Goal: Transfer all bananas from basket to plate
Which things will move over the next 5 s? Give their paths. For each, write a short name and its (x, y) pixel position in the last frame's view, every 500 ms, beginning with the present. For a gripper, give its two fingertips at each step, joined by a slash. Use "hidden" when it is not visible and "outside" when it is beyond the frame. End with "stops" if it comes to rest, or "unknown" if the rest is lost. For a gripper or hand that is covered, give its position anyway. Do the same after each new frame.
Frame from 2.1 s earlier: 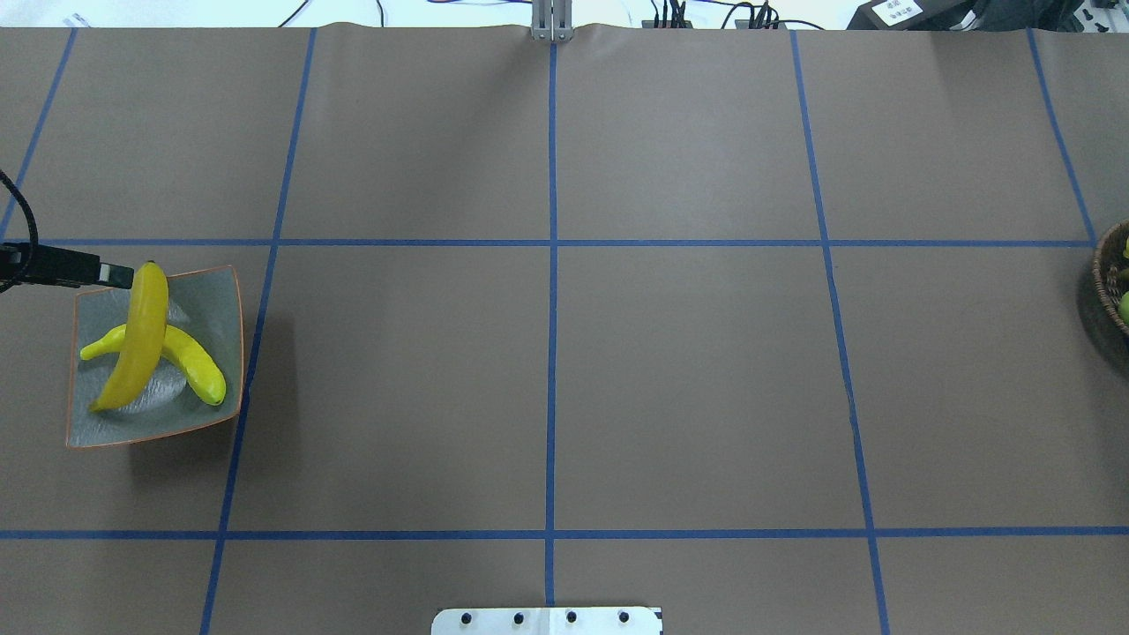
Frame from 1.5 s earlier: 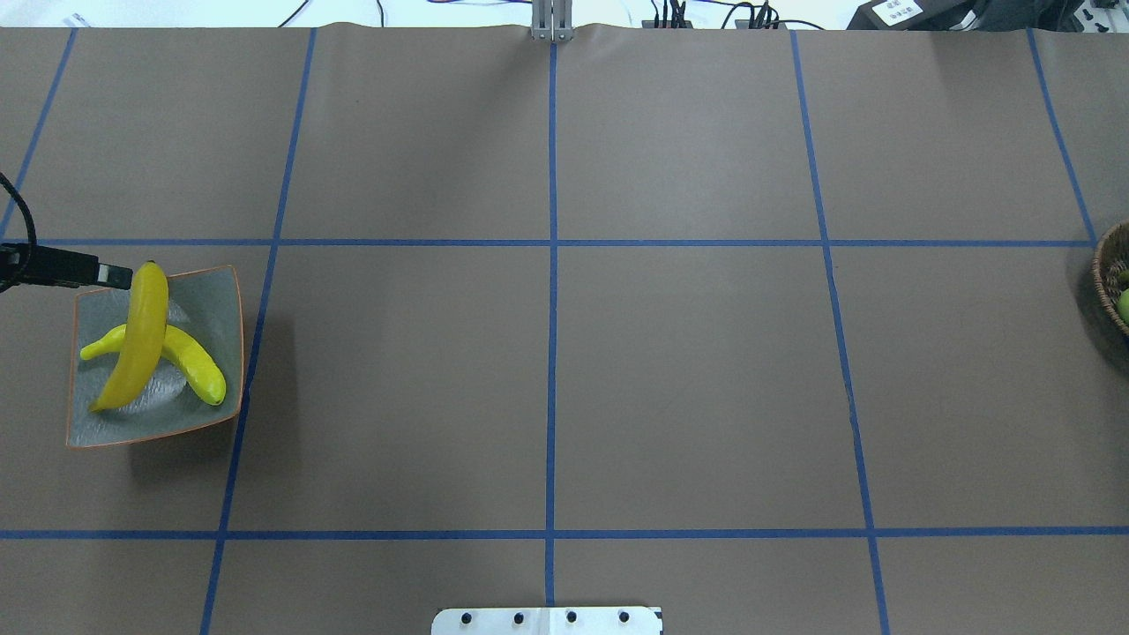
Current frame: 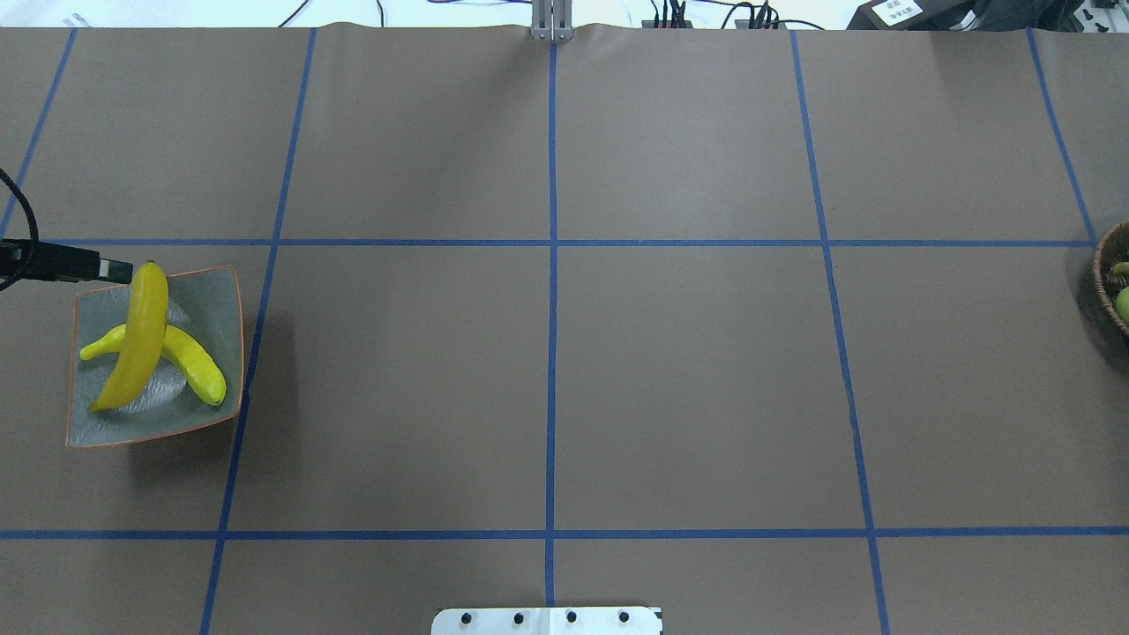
yellow banana: hidden hidden hidden hidden hidden hidden hidden hidden (795, 132) (630, 162) (521, 184)
robot's left gripper: (82, 272)/(131, 274) (83, 271)/(131, 274) (82, 271)/(131, 274) (82, 272)/(130, 274) (81, 272)/(130, 275) (82, 273)/(131, 275) (88, 270)/(136, 272) (128, 241)/(174, 245) (243, 195)/(287, 185) (320, 172)/(366, 150) (382, 191)/(431, 170)
robot's right gripper: outside outside outside outside outside outside (1118, 128)/outside (938, 101)/(969, 99) (757, 98)/(792, 110) (605, 116)/(638, 140) (491, 137)/(525, 167)

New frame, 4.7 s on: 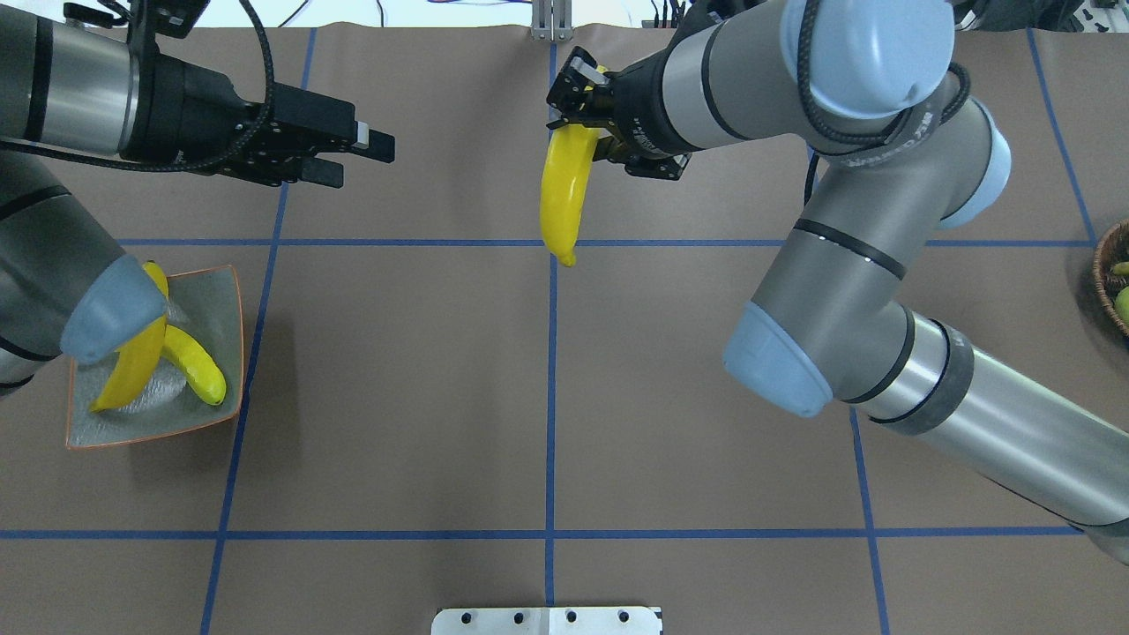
yellow banana: (568, 173) (493, 191) (455, 203) (451, 212) (447, 216) (444, 217) (423, 215) (333, 260) (227, 296) (177, 313) (151, 321)
robot's left gripper: (346, 176)/(393, 154) (392, 199)/(441, 180) (412, 227)/(462, 211) (430, 235)/(473, 223) (447, 233)/(472, 227) (443, 234)/(467, 228) (422, 243)/(446, 237) (331, 290)/(353, 285) (220, 318)/(243, 309) (160, 346)/(185, 335) (145, 342)/(171, 337)
robot's right gripper: (554, 124)/(588, 151) (468, 142)/(503, 173) (443, 148)/(480, 180) (437, 152)/(475, 184) (434, 154)/(472, 186) (431, 148)/(480, 187) (464, 132)/(541, 190) (593, 130)/(663, 172) (740, 131)/(808, 153) (901, 147)/(967, 150) (977, 148)/(1040, 145)

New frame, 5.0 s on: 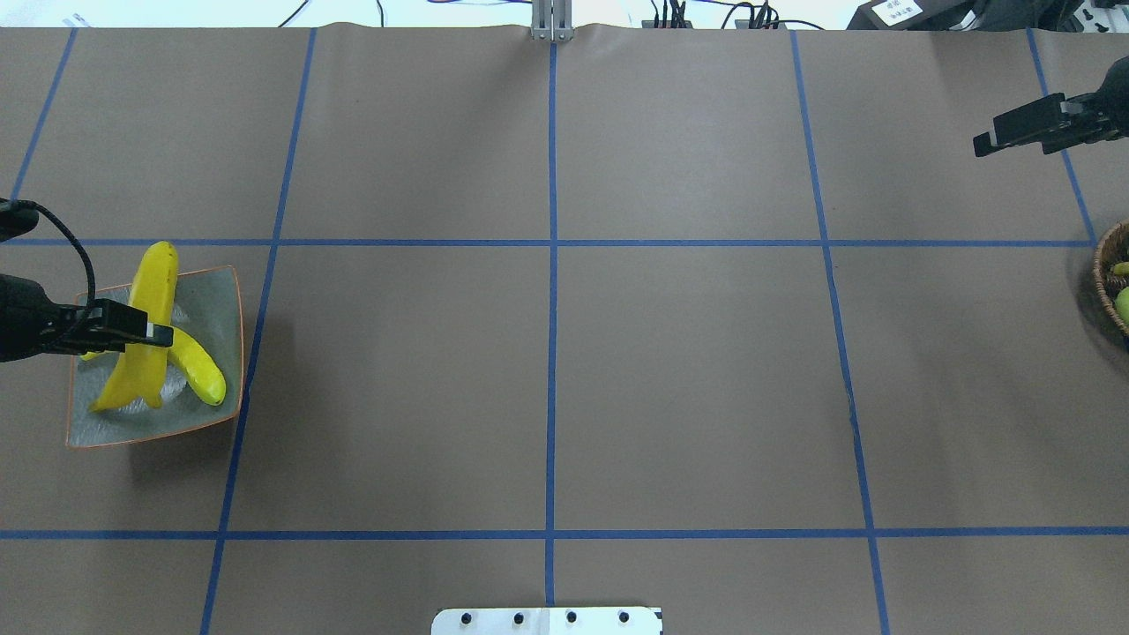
yellow banana: (152, 321) (147, 317) (156, 319) (211, 338) (187, 349) stops
greenish yellow banana: (171, 355) (171, 355) (171, 355) (163, 362) (148, 370) stops
robot's left gripper: (146, 343)/(172, 337) (137, 340)/(164, 338) (141, 337)/(169, 336) (120, 324)/(174, 324) (129, 316)/(183, 318) (136, 309)/(189, 311) (137, 306)/(190, 308) stops
robot's right gripper: (976, 149)/(1039, 145) (987, 147)/(1050, 144) (988, 146)/(1052, 143) (989, 145)/(1052, 142) (994, 145)/(1057, 141) (1044, 164)/(1104, 150) outside outside outside outside outside

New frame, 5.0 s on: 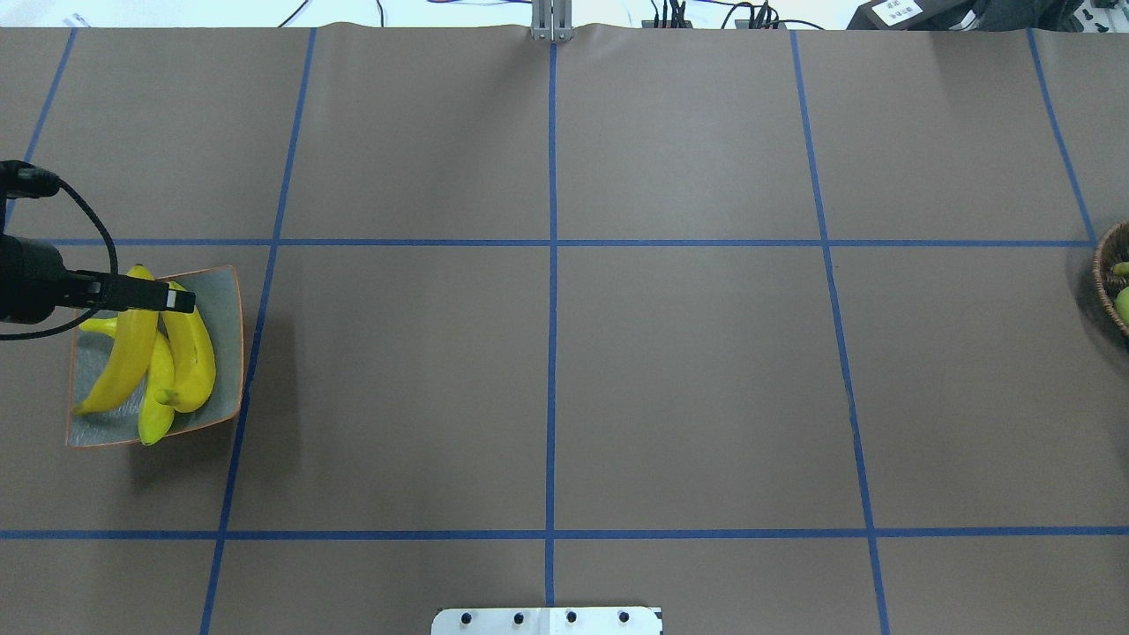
long curved yellow banana: hidden hidden hidden hidden hidden hidden (1126, 99) (966, 87) (799, 87) (672, 105) (591, 124)
robot's left gripper: (140, 298)/(193, 303) (139, 298)/(192, 302) (139, 297)/(192, 302) (141, 297)/(193, 301) (142, 297)/(195, 301) (143, 297)/(195, 301) (143, 299)/(196, 302) (156, 291)/(208, 296) (236, 247)/(286, 237) (303, 208)/(349, 166) (328, 176)/(368, 113)
robot's right gripper: outside outside outside outside outside outside outside (988, 148)/(1010, 134) (808, 145)/(829, 131) (680, 181)/(706, 169) (588, 215)/(618, 204)

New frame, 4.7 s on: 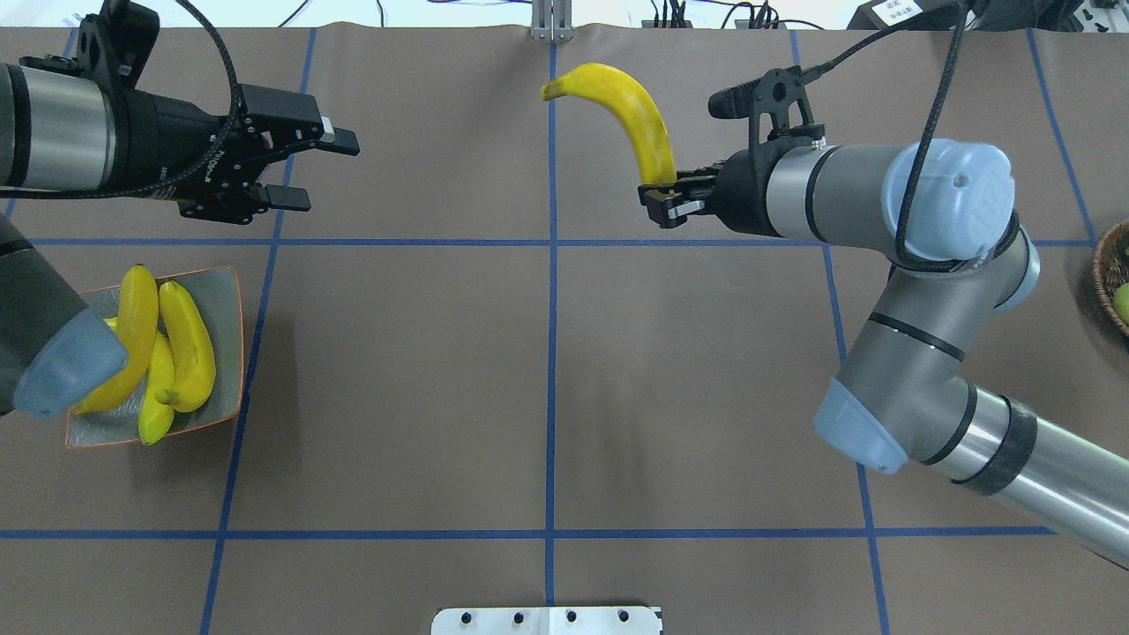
long curved yellow banana: (630, 113) (568, 130) (513, 145) (477, 155) (466, 161) (458, 167) (456, 171) (453, 175) (452, 178) (451, 178) (443, 183)
robot's left gripper: (311, 197)/(356, 146) (335, 175)/(373, 109) (361, 168)/(395, 95) (389, 168)/(423, 93) (402, 174)/(436, 100) (408, 172)/(442, 97) (412, 171)/(446, 96) (430, 162)/(453, 111) (436, 154)/(453, 119) stops
robot's right gripper: (642, 195)/(670, 182) (563, 223)/(595, 212) (521, 229)/(555, 219) (481, 245)/(517, 234) (466, 250)/(504, 239) (465, 254)/(503, 243) (456, 258)/(494, 246) (453, 261)/(491, 249) (450, 259)/(490, 247) (425, 274)/(509, 248) (468, 244)/(548, 219)

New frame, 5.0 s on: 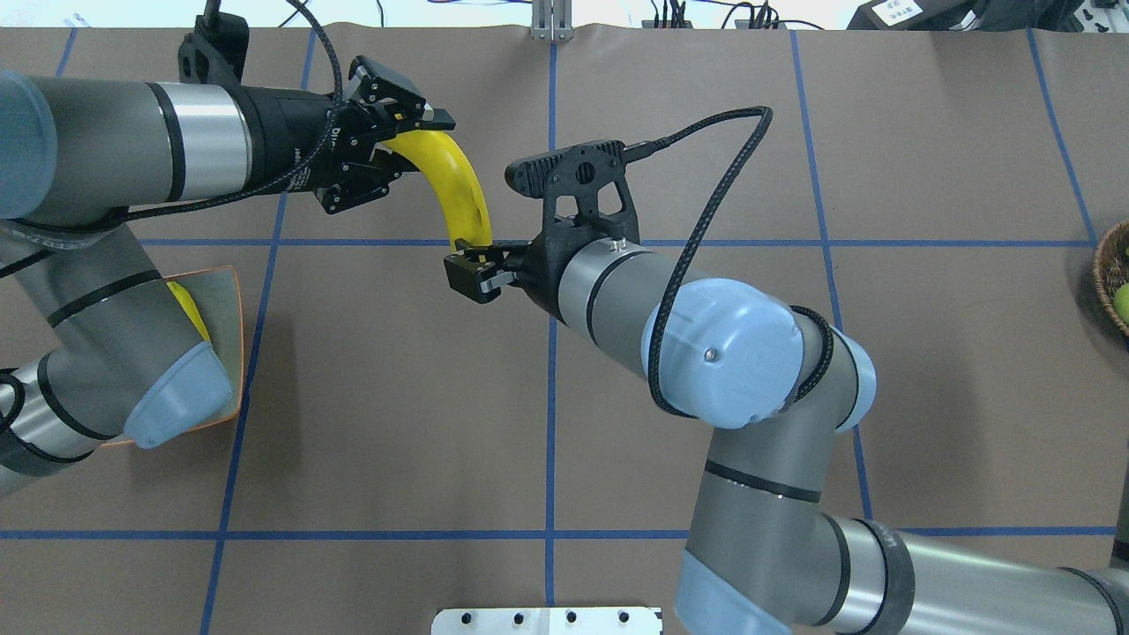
long curved yellow banana: (446, 180) (407, 221) (345, 262) (240, 301) (142, 336) (107, 339) (104, 343) (134, 346) (180, 349) stops
robot's left gripper: (432, 157)/(448, 122) (409, 168)/(426, 136) (328, 236)/(348, 212) (212, 273)/(235, 255) (140, 288)/(165, 273) (101, 292)/(127, 279) (101, 298)/(128, 286) (123, 291)/(161, 275) (130, 291)/(177, 272) (123, 290)/(179, 268) (84, 269)/(144, 259)
robot's right gripper: (462, 248)/(543, 224) (597, 169)/(669, 152) (761, 128)/(827, 103) (927, 134)/(984, 96) (1018, 146)/(1071, 102) (1086, 141)/outside (1094, 141)/outside (1093, 139)/outside (1092, 138)/outside (1090, 138)/outside outside

